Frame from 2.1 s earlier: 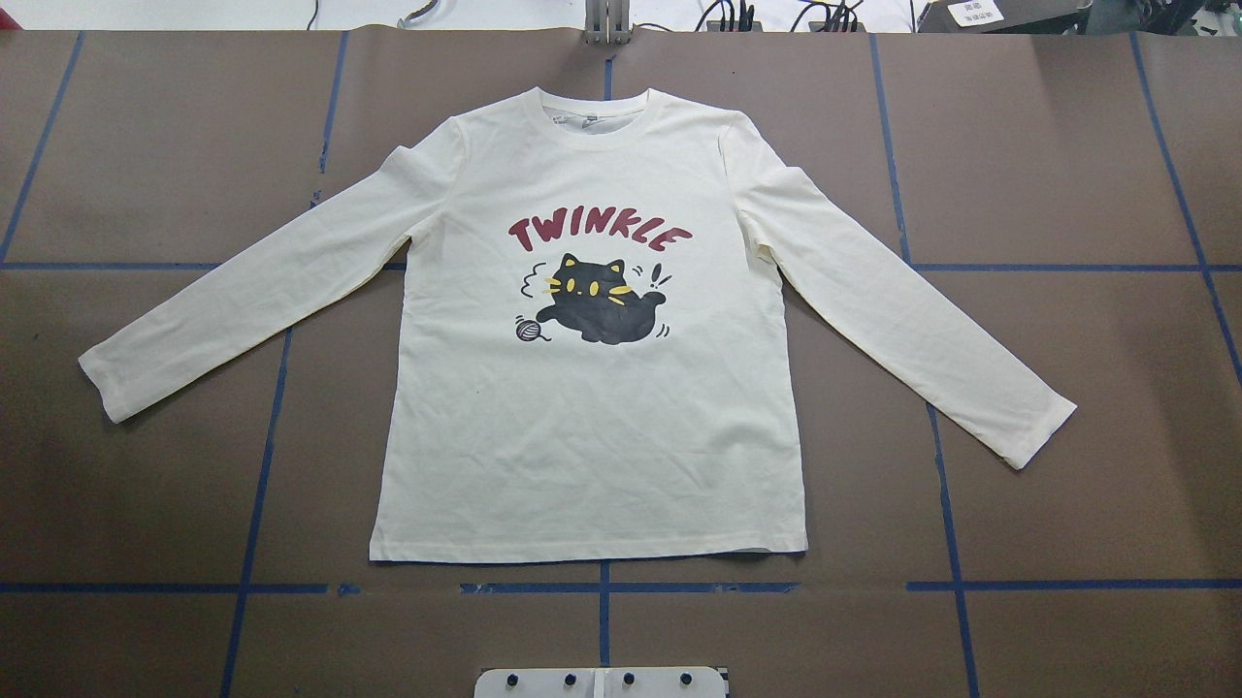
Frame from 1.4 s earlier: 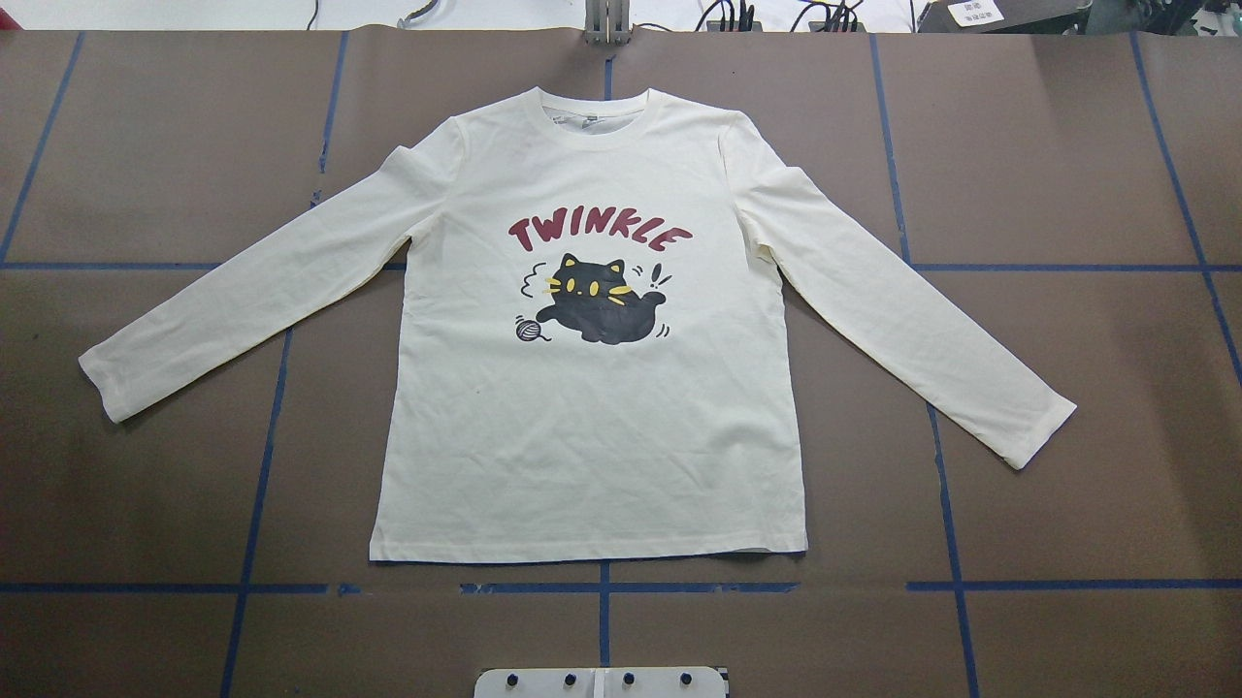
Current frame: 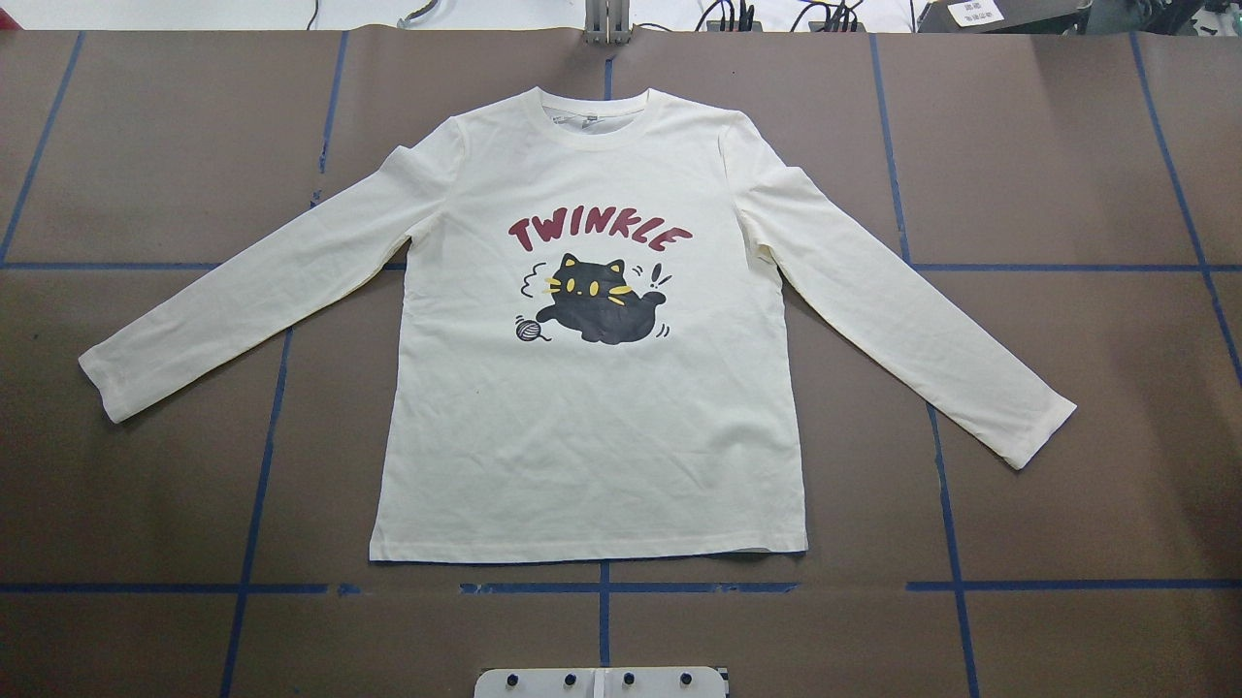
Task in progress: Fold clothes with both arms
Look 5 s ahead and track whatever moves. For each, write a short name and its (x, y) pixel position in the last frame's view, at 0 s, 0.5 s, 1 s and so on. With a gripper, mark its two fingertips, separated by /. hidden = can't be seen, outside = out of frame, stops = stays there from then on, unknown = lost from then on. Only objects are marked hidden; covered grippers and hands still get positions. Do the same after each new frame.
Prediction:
robot's right gripper: outside (1168, 354)/(1225, 358) (1072, 401)/(1121, 409) (1056, 408)/(1092, 414) (1057, 408)/(1092, 414) (1056, 407)/(1090, 413) (1053, 404)/(1087, 409) (1039, 397)/(1071, 402) (1052, 397)/(1058, 399) (1036, 382)/(1037, 382) (894, 285)/(895, 285)

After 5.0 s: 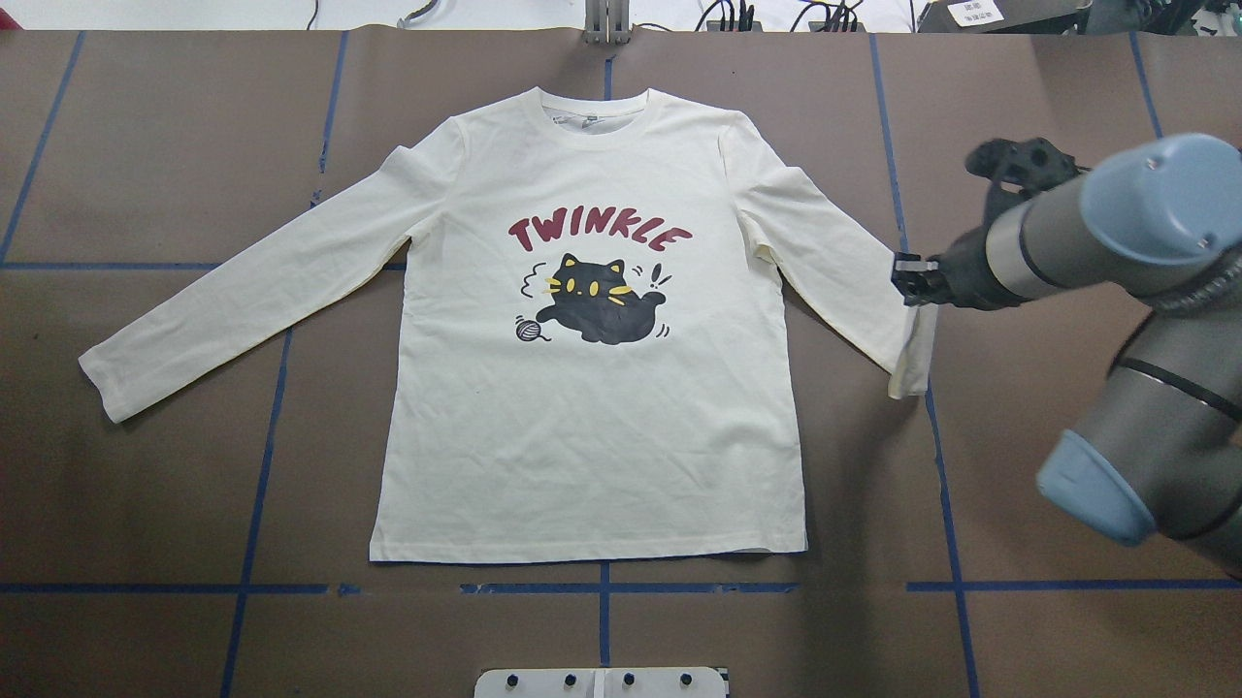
cream long-sleeve cat shirt: (574, 322) (557, 322) (550, 323) stops
robot's left gripper: outside outside outside outside outside outside outside outside/(37, 297) (41, 331)/(87, 388) (60, 360)/(103, 416) (83, 377)/(123, 432)
robot's right gripper: (908, 296)/(909, 296) (744, 150)/(745, 151) (561, 108)/(562, 108) (457, 150)/(459, 150) (400, 125)/(443, 142) (453, 44)/(534, 78) (693, 19)/(778, 37) (956, 63)/(1038, 59) (1086, 136)/(1165, 124) (1099, 147)/(1178, 134) (1100, 147)/(1179, 134)

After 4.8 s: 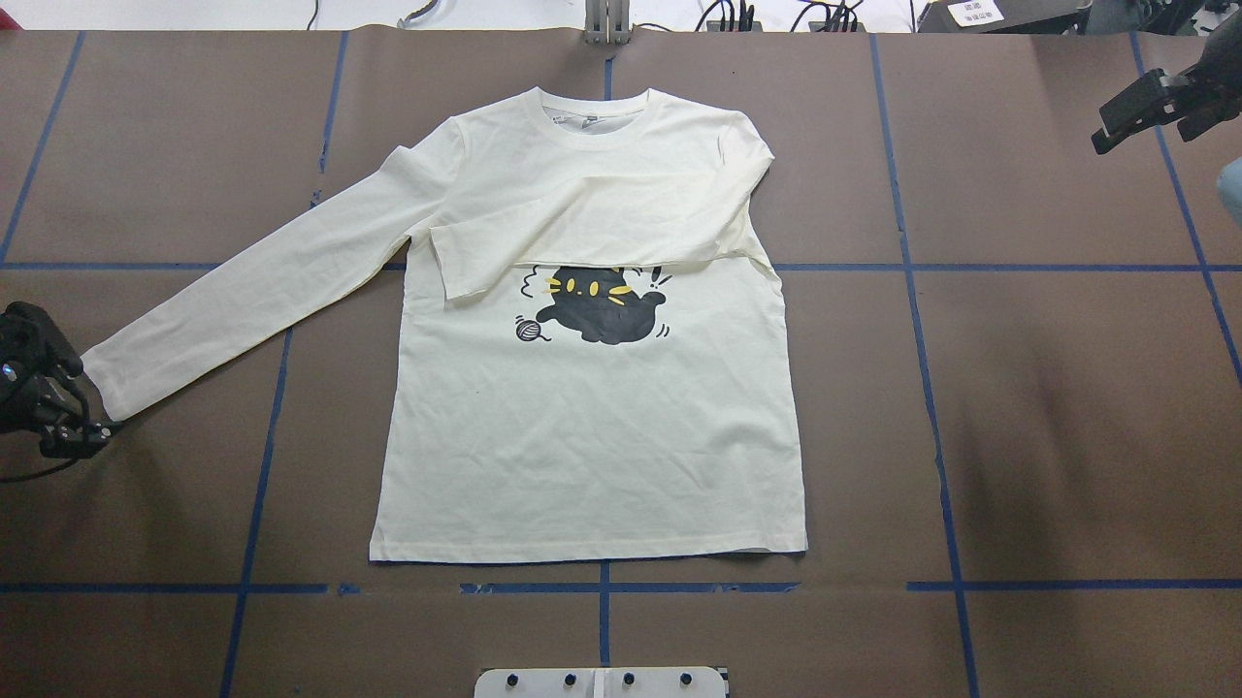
cream long-sleeve cat shirt: (547, 326) (547, 326) (547, 326) (549, 326) (556, 325) (566, 324) (579, 324) (589, 328) stops
robot's left gripper: (77, 373)/(117, 428) (91, 383)/(126, 434) (98, 389)/(127, 431) (116, 406)/(120, 411) (147, 360)/(147, 360) (213, 207)/(214, 208) (371, 86)/(372, 87) (623, 122)/(624, 122) (695, 200)/(696, 201) (727, 205)/(775, 217) (647, 146)/(720, 174)
robot's right gripper: (1099, 147)/(1178, 135) (1100, 147)/(1180, 134) (1101, 147)/(1180, 134) (1100, 147)/(1180, 134) (1102, 148)/(1181, 135) (1106, 151)/(1186, 139) (1113, 151)/(1193, 140) (1119, 153)/(1199, 142) (1122, 155)/(1203, 145) (1118, 150)/(1199, 139) (1048, 132)/(1122, 114)

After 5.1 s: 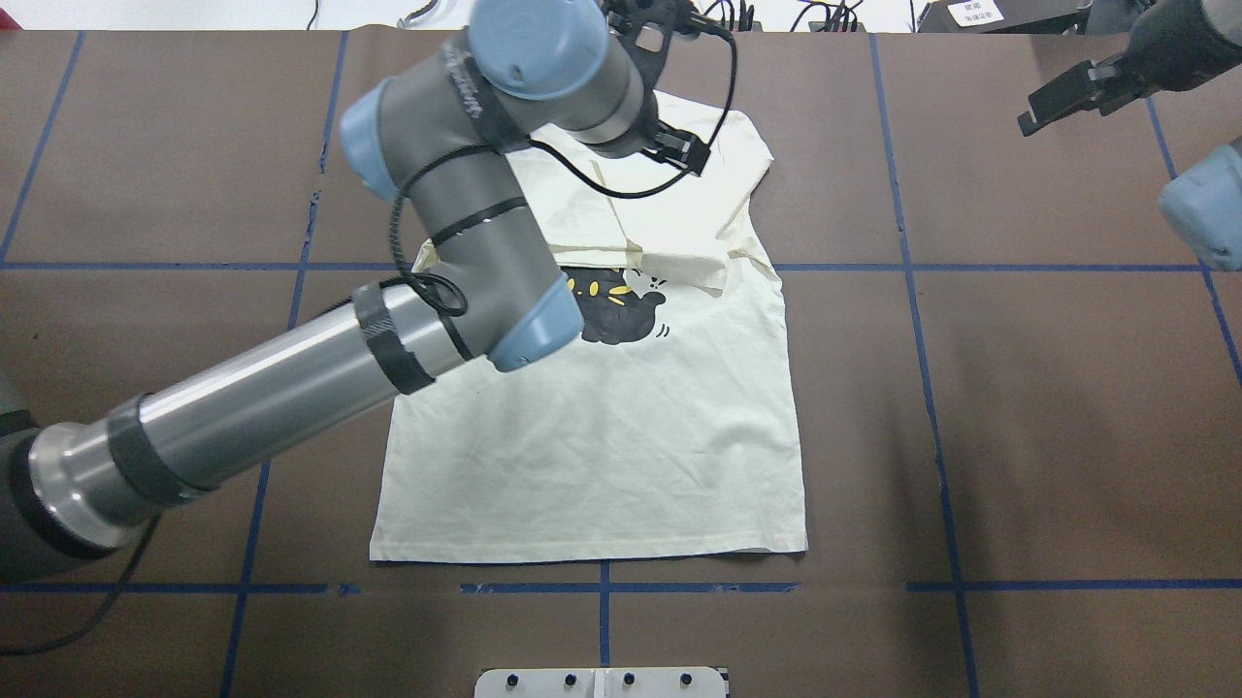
robot's left gripper: (613, 133)/(683, 164) (420, 62)/(475, 112) (291, 41)/(337, 98) (269, 43)/(314, 100) stops
robot's right gripper: (1022, 127)/(1094, 108) (839, 148)/(914, 126) (717, 192)/(784, 169) (647, 226)/(705, 197) (619, 245)/(665, 218) (628, 256)/(662, 234) (637, 259)/(664, 240) (667, 211)/(668, 211) (707, 172)/(708, 172) (722, 153)/(723, 153) (709, 153)/(737, 137)

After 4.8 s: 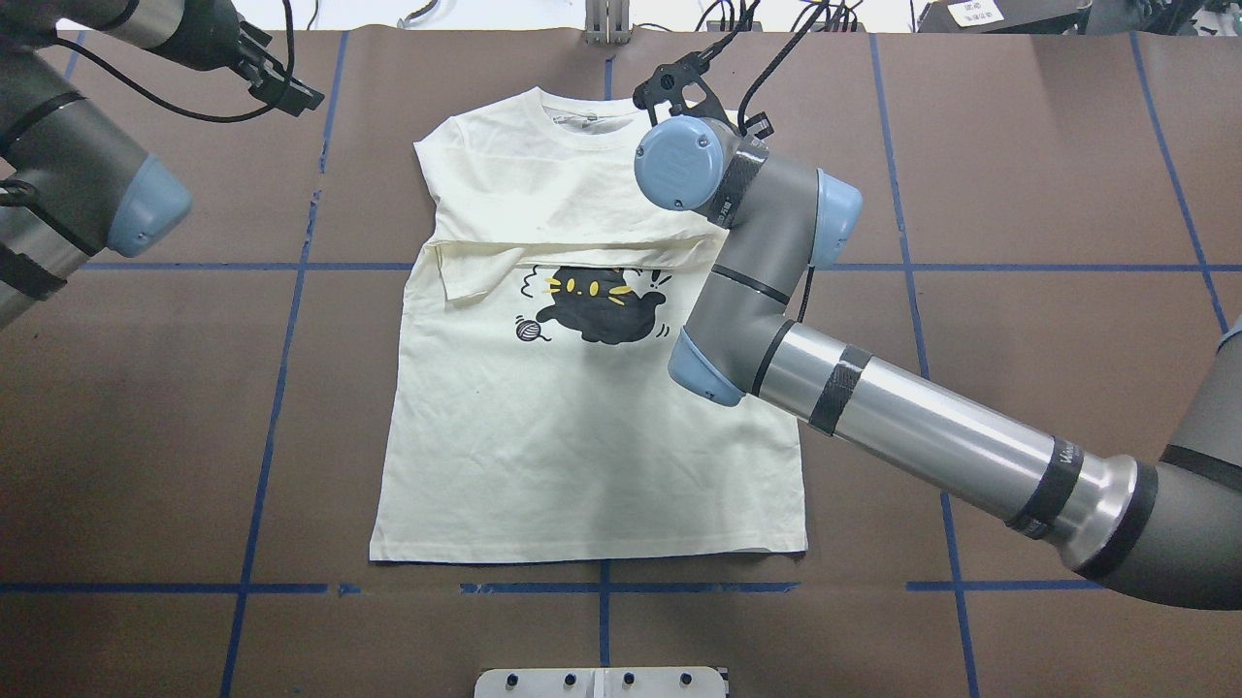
robot's left gripper: (270, 47)/(318, 102) (272, 45)/(320, 100) (274, 43)/(322, 98) (276, 44)/(325, 98) (274, 49)/(323, 102) (273, 49)/(322, 103) (292, 95)/(348, 136) (340, 268)/(404, 286) (387, 437)/(452, 438) (375, 512)/(423, 511) (367, 528)/(415, 527)
robot's right gripper: (724, 150)/(732, 145) (684, 162)/(734, 136) (689, 208)/(736, 178) (713, 229)/(743, 206) (736, 215)/(765, 191) (770, 198)/(804, 172) (755, 207)/(822, 184) (766, 290)/(840, 305) (759, 411)/(829, 443) (758, 438)/(828, 472) (757, 440)/(827, 474)

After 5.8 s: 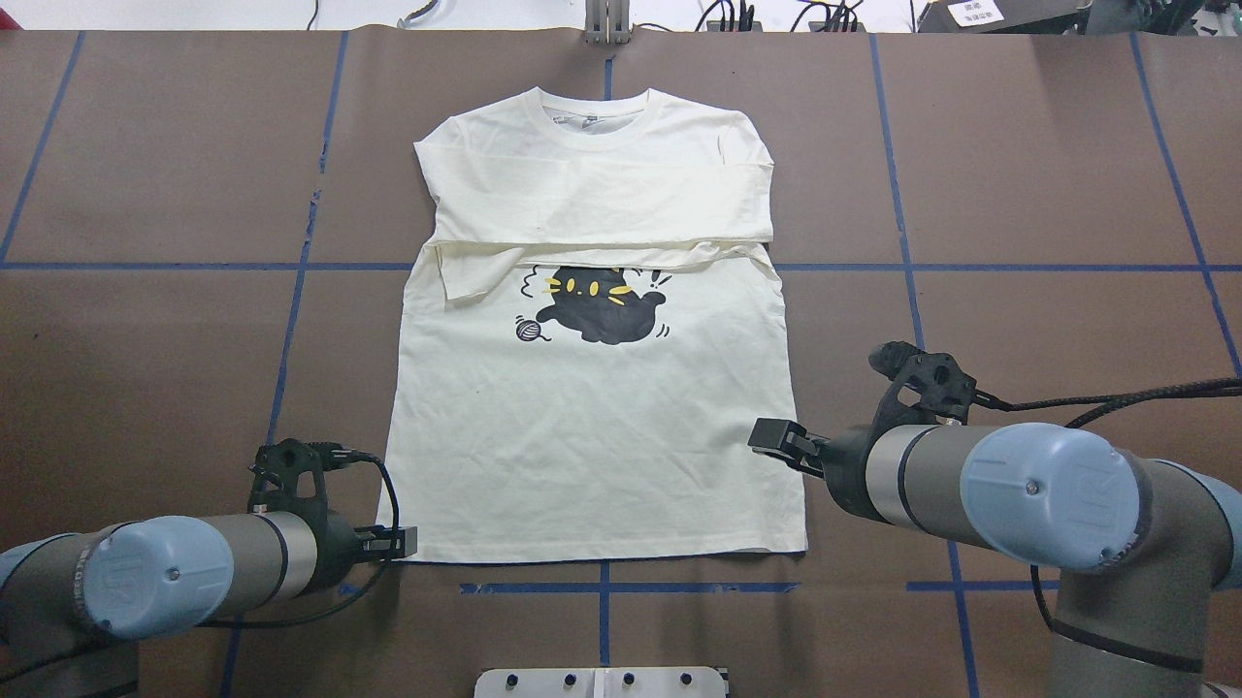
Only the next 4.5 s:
robot's left gripper: (369, 536)/(413, 535) (376, 542)/(410, 541) (394, 541)/(396, 541) (402, 535)/(403, 535) (397, 523)/(398, 523) stops
robot's right gripper: (760, 444)/(830, 478) (763, 448)/(833, 481) (773, 462)/(838, 494) (796, 520)/(854, 551) (790, 551)/(834, 574) (789, 547)/(827, 565) (793, 539)/(823, 553) (780, 533)/(806, 546) (781, 530)/(793, 535) (794, 525)/(796, 526)

